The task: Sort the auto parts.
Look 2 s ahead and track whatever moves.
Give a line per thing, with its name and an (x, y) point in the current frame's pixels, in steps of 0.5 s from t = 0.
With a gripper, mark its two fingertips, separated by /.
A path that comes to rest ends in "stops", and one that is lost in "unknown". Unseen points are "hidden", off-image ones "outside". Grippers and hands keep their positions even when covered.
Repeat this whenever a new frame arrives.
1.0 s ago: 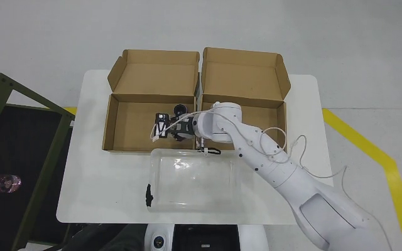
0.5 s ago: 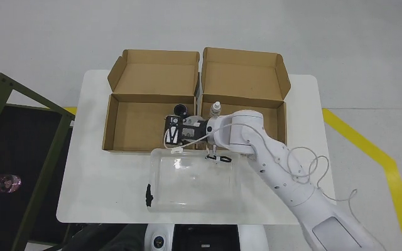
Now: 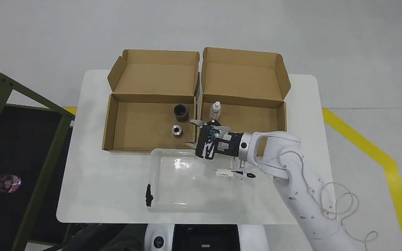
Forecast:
robot's right gripper: (186, 145)/(191, 122) (215, 141)/(229, 116) (244, 145)/(270, 116) (267, 154)/(300, 127) (279, 155)/(318, 129)

